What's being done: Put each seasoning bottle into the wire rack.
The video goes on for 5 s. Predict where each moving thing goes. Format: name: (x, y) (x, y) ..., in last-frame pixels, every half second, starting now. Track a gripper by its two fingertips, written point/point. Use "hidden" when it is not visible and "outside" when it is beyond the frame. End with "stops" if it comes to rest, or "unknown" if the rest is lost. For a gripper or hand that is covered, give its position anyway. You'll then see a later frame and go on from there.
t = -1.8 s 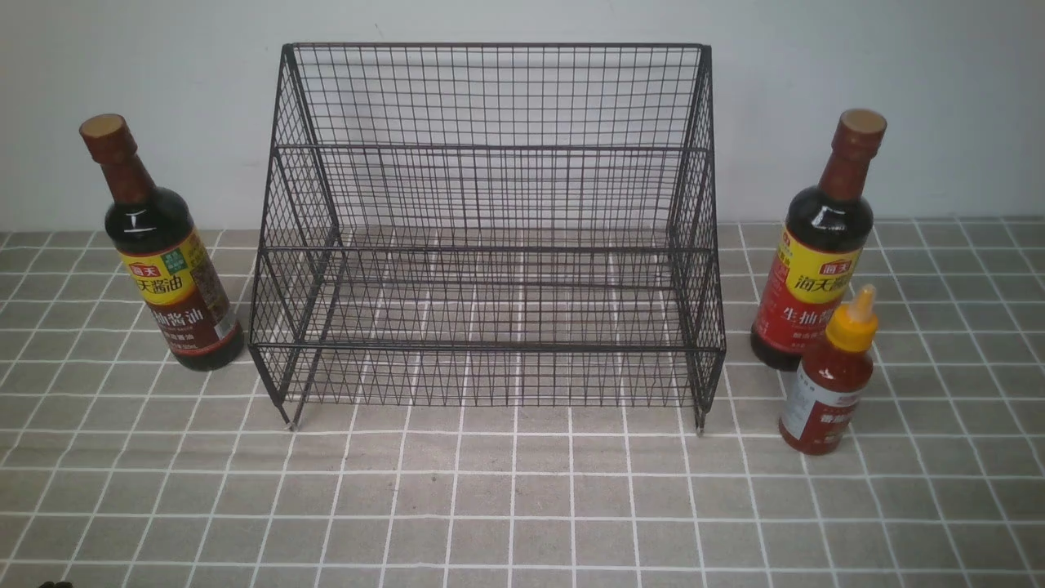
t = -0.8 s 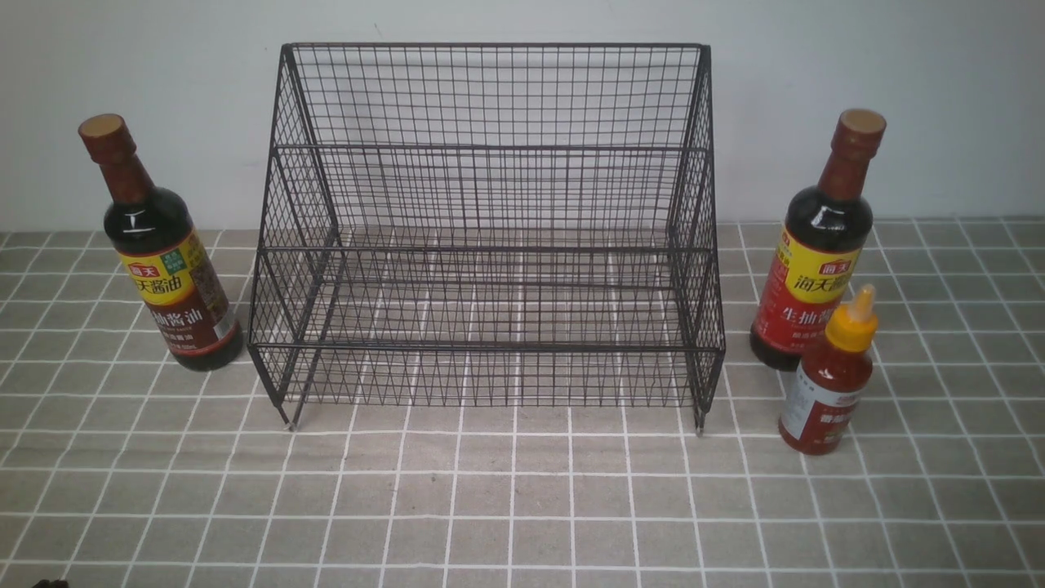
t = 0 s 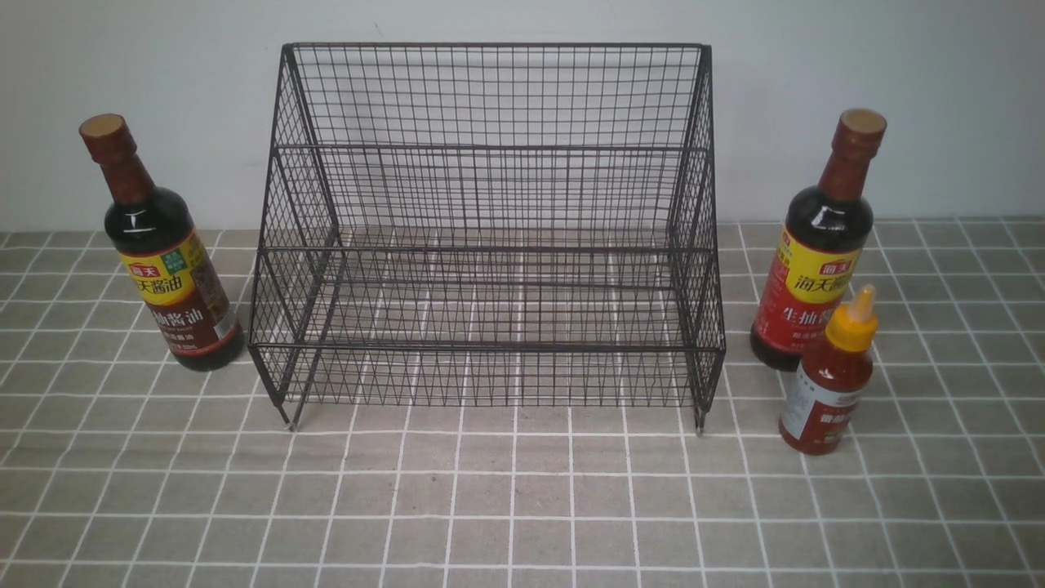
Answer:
soy sauce bottle with brown label: (167, 260) (167, 260) (167, 260) (167, 260) (165, 262) (113, 118) (221, 41) (301, 98) (363, 181) (397, 214) (400, 216)
robot's left gripper: outside outside outside/(7, 7) (22, 117)/(103, 97) (44, 115)/(85, 105) outside outside outside outside (334, 20)/(384, 23) outside

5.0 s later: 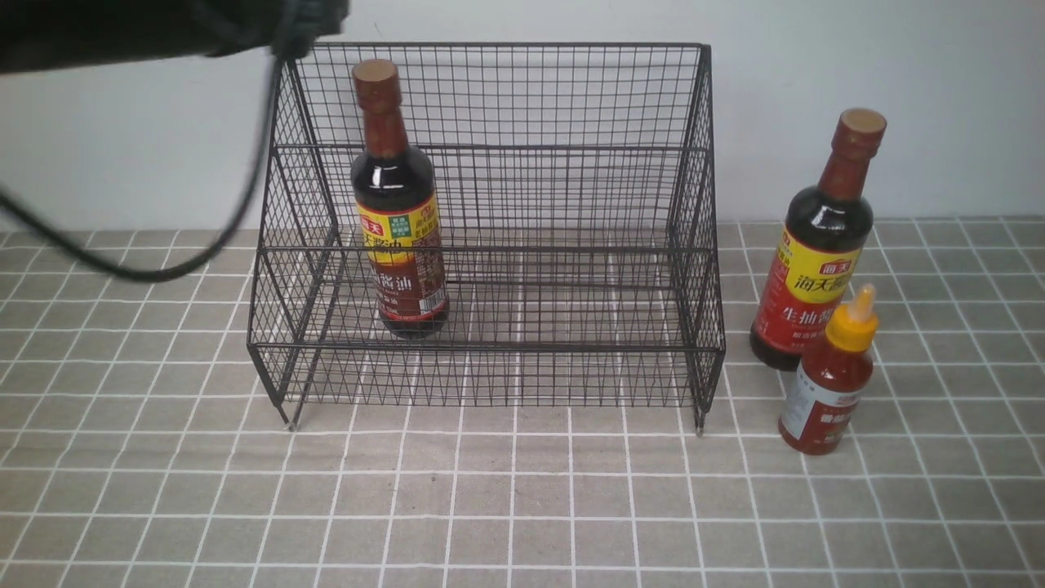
robot's left gripper: outside (75, 94)/(75, 94) outside outside outside outside outside outside outside outside outside

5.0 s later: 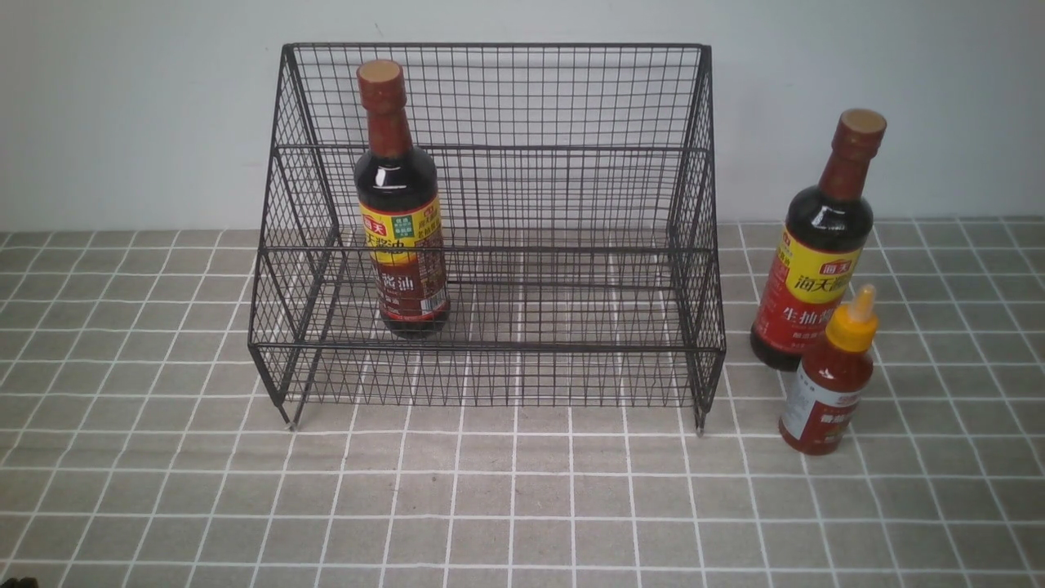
red sauce bottle with yellow cap: (829, 379) (829, 379) (829, 379) (833, 378) (837, 371) (770, 292) (684, 267) (651, 291) (643, 311) stops
robot's right gripper: outside outside (1001, 334)/(1005, 333) (869, 293)/(936, 285) (838, 339)/(875, 337) (822, 255)/(861, 245) (653, 215)/(692, 205) (640, 292)/(676, 279) (649, 210)/(733, 182) (918, 74)/(1035, 49) (853, 72)/(950, 62)

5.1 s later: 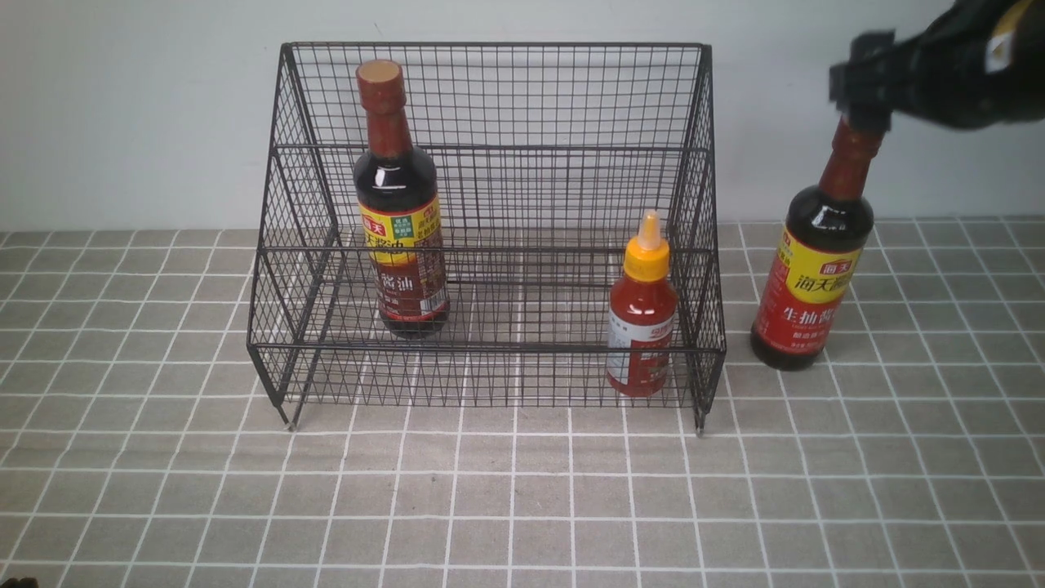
soy sauce bottle with red label: (820, 255) (820, 255) (858, 196) (836, 85) (732, 26) (655, 87) (648, 100) (648, 109) (645, 168) (643, 214) (642, 214)
robot's right gripper: (847, 95)/(940, 87) (804, 168)/(886, 159) (855, 153)/(899, 146) outside outside outside outside outside (644, 102)/(683, 96) (627, 90)/(694, 81) outside

